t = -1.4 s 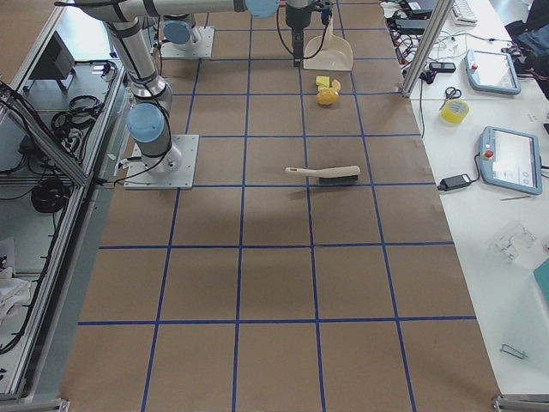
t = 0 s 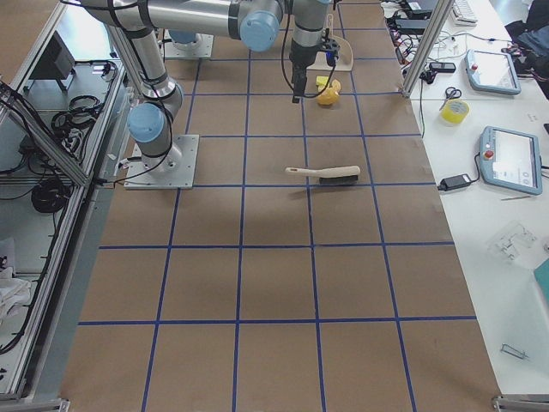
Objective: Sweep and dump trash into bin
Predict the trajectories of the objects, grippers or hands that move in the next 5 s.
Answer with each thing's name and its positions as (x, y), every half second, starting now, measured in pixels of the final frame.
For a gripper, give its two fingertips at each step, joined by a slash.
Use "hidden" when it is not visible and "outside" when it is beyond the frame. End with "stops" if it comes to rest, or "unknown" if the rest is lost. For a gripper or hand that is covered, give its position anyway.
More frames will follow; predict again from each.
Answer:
beige hand brush with black bristles: (328, 174) (328, 174) (328, 174) (328, 174) (328, 174) (328, 174) (328, 174) (328, 175) (328, 175) (330, 172) (331, 161)
robot's left gripper: (334, 11)/(316, 13) (335, 17)/(318, 18) (338, 23)/(321, 23) (337, 26)/(321, 26) (334, 28)/(324, 28) (332, 28)/(326, 28) stops
robot's right gripper: (295, 81)/(295, 99) (300, 122)/(304, 142) (303, 150)/(310, 168) (298, 161)/(304, 179) (293, 167)/(297, 186) (295, 166)/(298, 185) (296, 167)/(297, 184) (296, 170)/(297, 182) (296, 172)/(297, 179) (297, 172)/(298, 178) (303, 158)/(304, 164)

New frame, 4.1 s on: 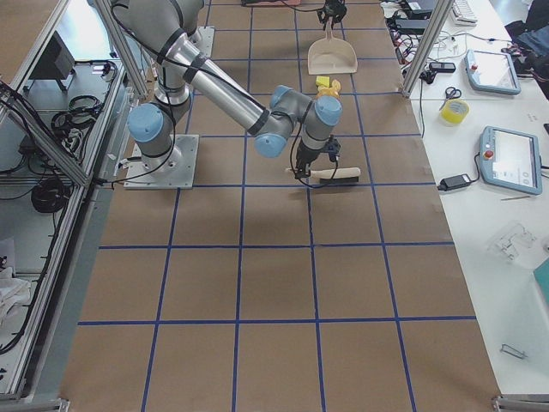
beige hand brush with black bristles: (329, 175) (331, 171) (330, 153) (327, 126) (323, 103) (317, 99) (321, 94) (324, 89) (329, 78) (334, 68) (334, 66)
yellow sponge: (323, 82) (323, 82) (323, 82) (323, 82) (323, 82) (323, 81) (323, 77) (324, 72) (324, 63) (323, 55) (323, 53)
round yellow-orange toy food: (326, 97) hidden hidden hidden (326, 96) (327, 93) (328, 87) (328, 81) (327, 69) (325, 59) (325, 57)
small golden croissant: (335, 87) (335, 87) (335, 87) (335, 87) (335, 87) (335, 86) (338, 83) (340, 79) (338, 67) (337, 57) (337, 56)
robot's right gripper: (296, 172)/(297, 178) (299, 170)/(299, 176) (304, 149)/(305, 155) (303, 114)/(303, 119) (295, 96)/(295, 100) (289, 90)/(289, 93) (291, 87)/(290, 91) (296, 80)/(295, 84) (302, 70)/(302, 74) (306, 61)/(305, 65) (306, 55)/(305, 60)

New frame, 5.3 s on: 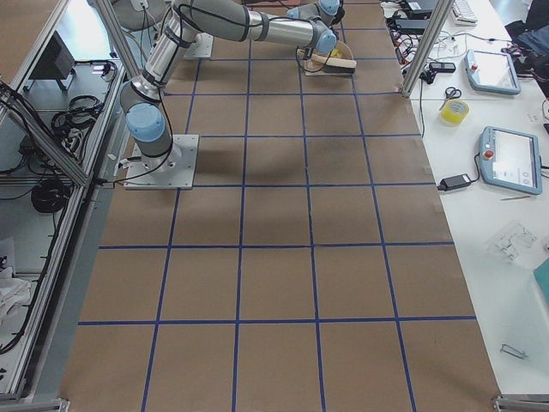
beige hand brush with black bristles: (334, 64) (337, 68) (338, 76) (336, 98) (334, 139) (336, 154) (337, 166) (334, 170) (332, 173) stops
beige dustpan: (330, 55) (330, 56) (332, 52) (331, 35) (316, 5) hidden hidden hidden hidden hidden hidden
yellow sponge: (323, 52) (324, 52) (324, 52) hidden (311, 3) hidden hidden hidden hidden hidden hidden
round yellow-orange toy food: (325, 57) (327, 57) (328, 57) hidden (308, 8) hidden hidden hidden hidden hidden hidden
small golden croissant: (336, 56) (339, 59) (343, 58) (344, 42) (328, 12) hidden hidden hidden hidden hidden hidden
robot's left gripper: (329, 32)/(323, 31) (328, 34)/(322, 34) (330, 31)/(324, 31) (329, 15)/(322, 15) outside outside outside outside outside outside outside
robot's right gripper: (306, 54)/(305, 59) (308, 60)/(308, 64) (311, 71)/(310, 75) (304, 96)/(305, 101) (302, 133)/(303, 139) (304, 158)/(305, 164) (304, 165)/(305, 171) (302, 167)/(302, 173) (300, 169)/(300, 175) (297, 171)/(298, 177) (296, 173)/(296, 178)

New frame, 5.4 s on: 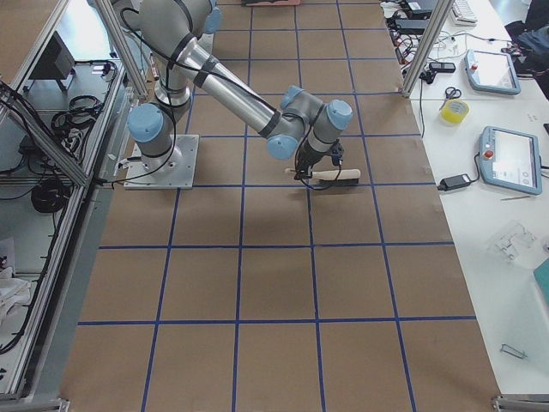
robot's left gripper: outside outside outside outside outside outside outside outside outside outside (335, 4)/(329, 3)
robot's right gripper: (296, 173)/(296, 179) (296, 169)/(297, 182) (298, 164)/(299, 184) (299, 144)/(301, 163) (308, 114)/(311, 134) (312, 96)/(315, 117) (311, 76)/(312, 95) (312, 63)/(312, 80) (318, 65)/(318, 82) (316, 67)/(316, 84) (314, 70)/(315, 87)

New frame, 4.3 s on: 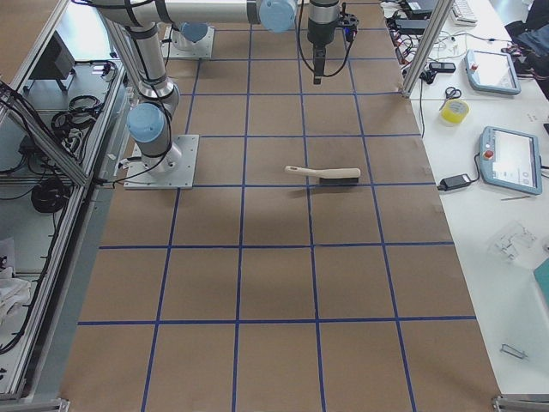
beige dustpan: hidden hidden (337, 38) (334, 42) (331, 46) (329, 50) stops
robot's left gripper: outside outside (336, 15)/(330, 14) (333, 21)/(326, 21) (331, 25)/(325, 24) (343, 18)/(327, 18) (348, 9)/(329, 11) outside outside outside outside
robot's right gripper: (317, 66)/(317, 84) (314, 69)/(315, 87) (313, 68)/(314, 85) (312, 65)/(313, 82) (312, 65)/(313, 82) (311, 63)/(312, 80) (306, 63)/(306, 80) (305, 60)/(306, 78) (304, 59)/(305, 77) (305, 60)/(306, 78) (309, 59)/(310, 77)

